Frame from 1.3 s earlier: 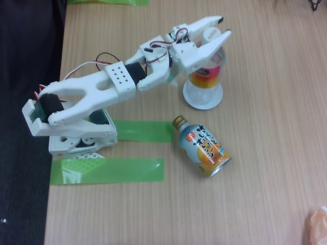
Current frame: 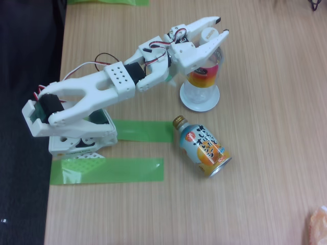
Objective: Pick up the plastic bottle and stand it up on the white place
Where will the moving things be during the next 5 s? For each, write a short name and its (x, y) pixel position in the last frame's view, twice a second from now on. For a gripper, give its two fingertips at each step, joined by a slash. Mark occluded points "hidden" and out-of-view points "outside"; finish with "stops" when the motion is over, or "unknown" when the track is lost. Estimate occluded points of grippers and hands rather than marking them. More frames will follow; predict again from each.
gripper: (229, 29)/(224, 22) (228, 34)/(218, 19) (228, 34)/(218, 19) (227, 34)/(213, 13) (235, 45)/(221, 22) (238, 34)/(223, 10) outside (241, 70)/(230, 34) (208, 107)/(179, 76) (84, 51)/(47, 42) (23, 36)/outside

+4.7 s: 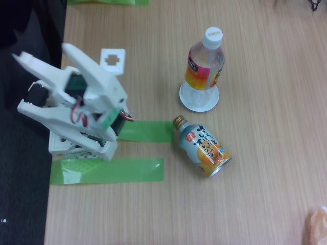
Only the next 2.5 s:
gripper: (62, 43)/(29, 38) (14, 42)/outside (37, 57)/(12, 55) (38, 58)/(26, 58) (39, 59)/(39, 59) (39, 59)/(39, 59)

